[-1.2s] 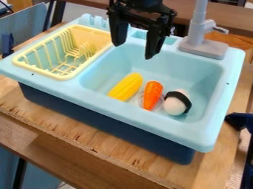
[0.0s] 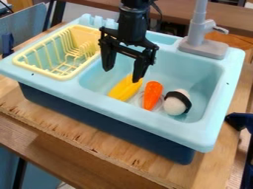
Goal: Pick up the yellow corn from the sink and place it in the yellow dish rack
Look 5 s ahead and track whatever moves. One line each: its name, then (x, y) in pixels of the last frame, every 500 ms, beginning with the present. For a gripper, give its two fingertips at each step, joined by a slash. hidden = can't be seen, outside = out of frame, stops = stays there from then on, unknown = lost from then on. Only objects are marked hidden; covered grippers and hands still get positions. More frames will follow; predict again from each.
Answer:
yellow corn: (125, 88) (125, 88) (125, 88) (123, 88) (112, 76) (100, 49) (87, 22) (75, 21) (62, 38) (53, 54) (57, 63)
black robot gripper: (107, 71)/(135, 82) (107, 73)/(133, 88) (109, 77)/(133, 94) (110, 83)/(133, 99) (99, 76)/(119, 88) (88, 50)/(109, 60) (77, 24)/(99, 31) (65, 25)/(87, 30) (52, 42)/(73, 45) (41, 58)/(62, 61) (44, 66)/(65, 70)

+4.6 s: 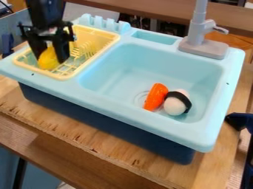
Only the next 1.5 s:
yellow corn: (53, 56) (57, 65) (62, 66) (72, 68)
black robot gripper: (41, 60)/(62, 63) (44, 68)/(66, 71) (50, 67)/(75, 69) (47, 13)/(72, 17)

